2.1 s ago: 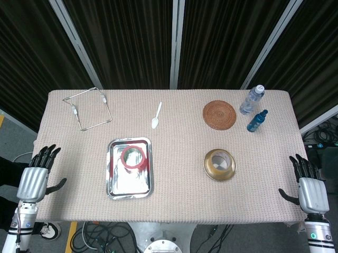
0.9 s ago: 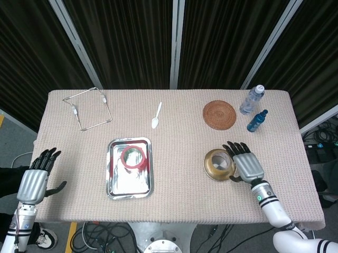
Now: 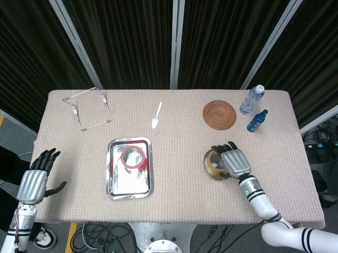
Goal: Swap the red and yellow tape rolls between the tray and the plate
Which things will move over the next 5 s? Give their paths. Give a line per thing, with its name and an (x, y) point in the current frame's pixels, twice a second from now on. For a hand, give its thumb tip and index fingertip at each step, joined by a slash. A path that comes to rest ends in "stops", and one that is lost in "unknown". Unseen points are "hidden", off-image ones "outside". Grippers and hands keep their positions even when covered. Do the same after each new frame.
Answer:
yellow tape roll: (218, 163) (209, 159) (181, 168) (178, 174) stops
red tape roll: (133, 158) (133, 158) (133, 158) (133, 158) (133, 158) (133, 158) (133, 158) (133, 158) (135, 156) (145, 148) (162, 144)
left robot hand: (66, 182)/(60, 152) (65, 181)/(59, 151) (63, 182)/(57, 152) (63, 182)/(57, 152) (83, 178)/(82, 147) (109, 176)/(118, 144) (123, 177)/(137, 145) (128, 175)/(142, 144) (130, 171)/(145, 146) (140, 161)/(156, 138) (155, 155)/(172, 133)
right robot hand: (220, 173)/(211, 147) (211, 170)/(202, 146) (185, 179)/(170, 157) (186, 183)/(168, 157) (212, 173)/(201, 139) (246, 159)/(246, 121) (259, 157)/(263, 118) (260, 157)/(263, 119) (261, 157)/(264, 120) (266, 156)/(271, 119) (273, 156)/(281, 119)

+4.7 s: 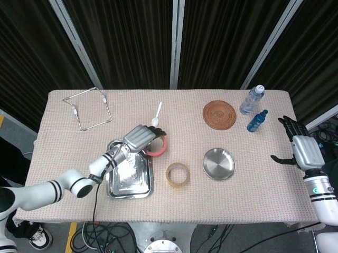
yellow tape roll: (178, 175) (178, 175) (178, 175) (178, 175) (178, 175) (178, 175) (178, 176) (146, 166) (129, 161) stops
red tape roll: (155, 144) (166, 143) (171, 142) stops
left robot hand: (148, 157)/(166, 134) (159, 154)/(177, 132) (155, 156)/(173, 133) (154, 174)/(176, 153) (163, 184)/(190, 168) (168, 183)/(194, 170) (167, 183)/(192, 172) (137, 175)/(158, 158) (122, 171)/(141, 149) (107, 168)/(121, 140) (78, 170)/(81, 139)
right robot hand: (271, 156)/(278, 119) (274, 157)/(283, 119) (277, 156)/(286, 118) (279, 155)/(288, 117) (282, 155)/(292, 117) (285, 155)/(296, 117) (284, 155)/(296, 117) (280, 155)/(291, 118) (273, 156)/(281, 119) (249, 157)/(248, 121) (207, 157)/(196, 125)

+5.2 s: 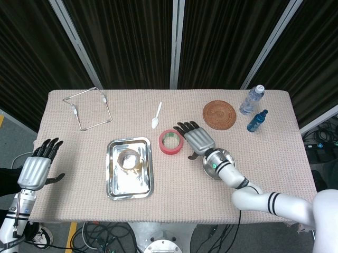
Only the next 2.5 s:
red tape roll: (171, 142) (171, 142) (171, 142) (206, 148) (219, 159) (218, 162)
left robot hand: (64, 174)/(63, 141) (60, 178)/(57, 144) (61, 181)/(58, 148) (65, 186)/(62, 153) (65, 188)/(61, 155) (64, 188)/(60, 154)
right robot hand: (188, 158)/(173, 127) (177, 157)/(164, 129) (176, 153)/(166, 131) (211, 161)/(202, 136) (224, 174)/(216, 145) (224, 178)/(215, 144)

